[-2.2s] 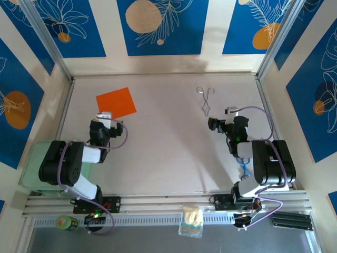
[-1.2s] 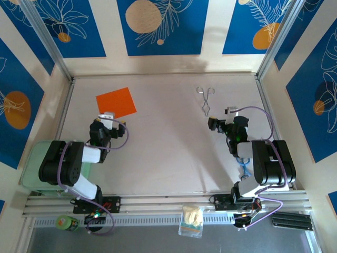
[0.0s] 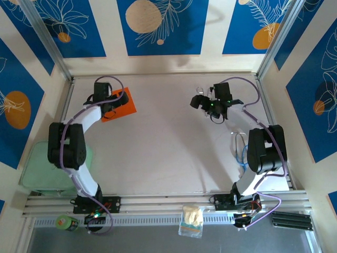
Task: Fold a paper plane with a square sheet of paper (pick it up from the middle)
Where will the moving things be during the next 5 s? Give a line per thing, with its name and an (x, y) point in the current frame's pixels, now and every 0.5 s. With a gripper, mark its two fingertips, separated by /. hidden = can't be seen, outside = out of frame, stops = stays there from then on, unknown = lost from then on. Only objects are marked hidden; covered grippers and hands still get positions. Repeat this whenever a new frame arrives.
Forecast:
orange paper sheet: (116, 104) (116, 104) (120, 108) (147, 129) (153, 138) (153, 138) (153, 138) (152, 138) (154, 135) (164, 127) (164, 131)
robot's left gripper: (109, 105)/(124, 98) (114, 112)/(128, 105) (120, 117)/(134, 111) (148, 143)/(164, 141) (147, 132)/(165, 133) (145, 134)/(161, 138) (145, 137)/(161, 140) (146, 137)/(161, 139) (152, 136)/(157, 136) (162, 126)/(166, 123) (160, 134)/(162, 133)
robot's right gripper: (194, 104)/(209, 111) (187, 105)/(202, 112) (187, 106)/(201, 113) (189, 109)/(203, 117) (192, 108)/(206, 116) (192, 108)/(206, 116) (191, 109)/(205, 117) (191, 110)/(205, 117) (191, 109)/(204, 117) (183, 109)/(193, 117) (171, 125)/(174, 127)

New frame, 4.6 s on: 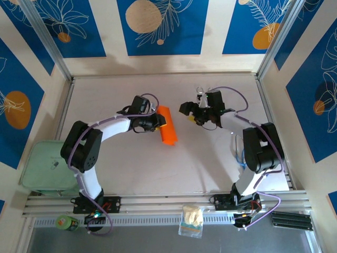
orange paper sheet: (166, 125) (164, 132) (163, 135) stops
robot's left gripper: (162, 126)/(166, 124) (159, 135)/(161, 134) (158, 136)/(161, 135) (151, 136)/(159, 132) (151, 139)/(158, 136) stops
robot's right gripper: (179, 111)/(188, 118) (170, 127)/(173, 129) (169, 132)/(170, 133) (169, 134)/(170, 134) (168, 131)/(169, 133) (179, 123)/(182, 124) (179, 124)/(181, 125) (170, 129)/(172, 130) (166, 132)/(168, 133) stops

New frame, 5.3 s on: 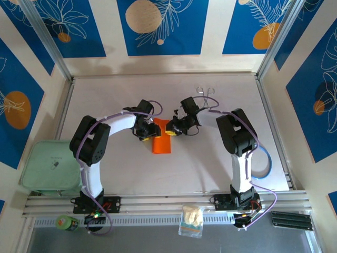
robot's left gripper: (150, 141)/(159, 139) (150, 141)/(159, 139) (149, 141)/(159, 139) (149, 141)/(159, 139) (150, 138)/(160, 136) (160, 129)/(164, 128) (162, 136)/(163, 136) (158, 138)/(159, 137) (150, 138)/(151, 138) (157, 143)/(158, 143) (148, 149)/(149, 149)

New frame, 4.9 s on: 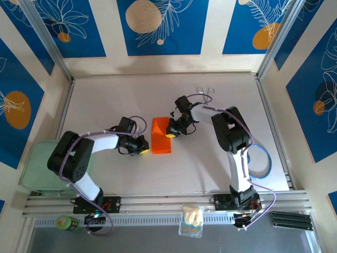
robot's left gripper: (148, 150)/(149, 149) (159, 144)/(160, 144) (151, 155)/(152, 155) (159, 129)/(159, 129) (158, 132)/(158, 131) (148, 130)/(149, 130) (160, 127)/(161, 126) (149, 127)/(150, 126) (157, 124)/(158, 123) (152, 123)/(152, 122) (148, 117)/(148, 116)

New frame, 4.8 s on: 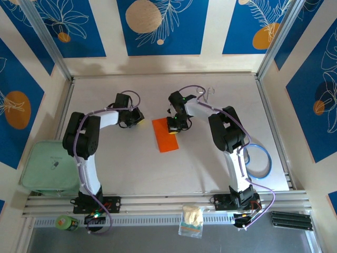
robot's left gripper: (143, 120)/(144, 119) (157, 124)/(158, 124) (156, 129)/(156, 128) (156, 129)/(156, 129) (156, 129)/(157, 129) (156, 129)/(157, 129) (156, 129)/(157, 129) (156, 129)/(157, 129) (157, 129)/(158, 128) (152, 126)/(155, 123) (148, 122)/(152, 119)
robot's right gripper: (173, 133)/(173, 133) (172, 133)/(173, 133) (169, 132)/(169, 132) (161, 134)/(161, 134) (160, 137)/(160, 137) (162, 143)/(162, 143) (170, 151)/(170, 151) (167, 141)/(167, 141) (165, 144)/(165, 144) stops

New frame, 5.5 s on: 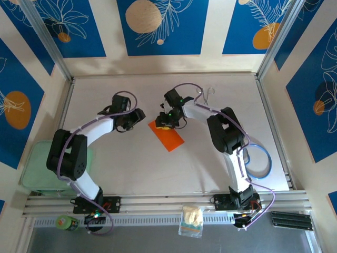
robot's left gripper: (135, 123)/(143, 117) (139, 127)/(147, 120) (156, 127)/(162, 122) (158, 130)/(163, 127) (159, 130)/(163, 127) (159, 130)/(163, 127) (159, 130)/(163, 127) (161, 125)/(166, 122) (161, 128)/(165, 125) stops
robot's right gripper: (158, 127)/(163, 128) (160, 126)/(166, 129) (178, 117)/(185, 122) (184, 127)/(189, 131) (178, 134)/(183, 137) (176, 140)/(181, 143) (177, 145)/(179, 146) (179, 145)/(179, 145) (179, 145)/(180, 146) (179, 144)/(179, 144) (170, 137)/(170, 137)

